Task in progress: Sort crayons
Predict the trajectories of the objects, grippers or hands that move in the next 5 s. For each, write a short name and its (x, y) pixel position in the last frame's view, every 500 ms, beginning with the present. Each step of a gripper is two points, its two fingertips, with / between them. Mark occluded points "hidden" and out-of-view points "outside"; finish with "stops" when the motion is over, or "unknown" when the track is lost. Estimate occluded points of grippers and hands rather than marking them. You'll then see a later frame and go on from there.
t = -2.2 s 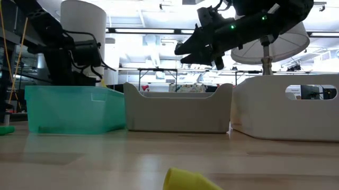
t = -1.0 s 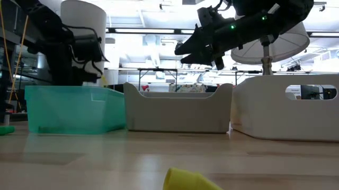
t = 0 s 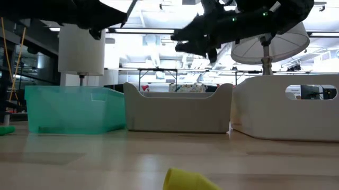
teal crayon: (130, 10) (142, 19) (184, 26) (237, 21) hidden hidden hidden hidden hidden hidden hidden
robot's left gripper: (128, 19)/(128, 19) (135, 24)/(135, 24) (172, 48)/(172, 48) (258, 50)/(258, 50) (262, 64)/(265, 66) (188, 50)/(187, 48) outside outside outside stops
robot's right gripper: (172, 39)/(175, 48) (171, 23)/(174, 33) outside outside outside outside outside outside outside/(213, 8) outside/(330, 34) outside

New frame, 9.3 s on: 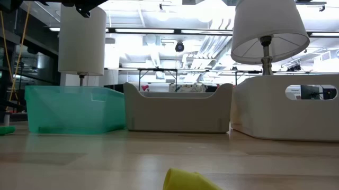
teal crayon: hidden hidden hidden hidden hidden hidden hidden (234, 62) (238, 41) (241, 45) (247, 58)
robot's right gripper: outside outside outside outside outside outside (264, 27)/(264, 27) (235, 67)/(235, 67) (235, 35)/(235, 35) (239, 40)/(239, 40) (243, 58)/(243, 58)

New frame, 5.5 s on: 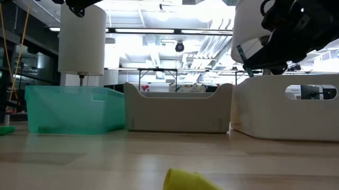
robot's left gripper: outside outside outside outside outside (114, 19)/(114, 14) (96, 88)/(101, 89) (85, 101)/(89, 102) (87, 107)/(87, 107) (90, 115)/(90, 115) (92, 119)/(92, 119)
robot's right gripper: (244, 67)/(244, 67) (243, 63)/(242, 68) (240, 13)/(236, 22) (236, 2)/(233, 9) (235, 4)/(232, 11) (232, 5)/(229, 13) (224, 22)/(223, 28) (222, 24)/(221, 31) stops

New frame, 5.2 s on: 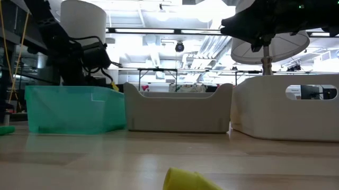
robot's left gripper: (95, 119)/(95, 119) (93, 112)/(93, 112) (91, 116)/(91, 116) (96, 115)/(96, 115) (93, 115)/(94, 115) (91, 113)/(96, 116) (90, 116)/(95, 119) (90, 121)/(93, 122) (89, 118)/(89, 118) (108, 80)/(108, 80) (127, 21)/(127, 21)

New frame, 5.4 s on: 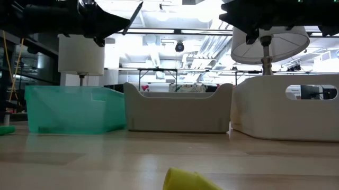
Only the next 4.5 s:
dark crayon: (132, 18) (145, 12) (154, 8) (161, 9) (163, 8) (177, 18) (213, 44) (248, 70) hidden hidden
robot's left gripper: (131, 24)/(131, 24) (144, 17)/(144, 17) (151, 8)/(151, 8) (161, 13)/(161, 13) (164, 13)/(164, 13) (164, 20)/(164, 17) (139, 25)/(140, 21) (125, 18)/(124, 12) (125, 20)/(124, 14) (124, 25)/(124, 20)
robot's right gripper: (221, 9)/(219, 16) (193, 0)/(193, 8) outside/(166, 4) outside/(165, 2) outside outside (194, 6)/(194, 6) (250, 70)/(250, 70) (265, 83)/(267, 86) (247, 49)/(249, 53)

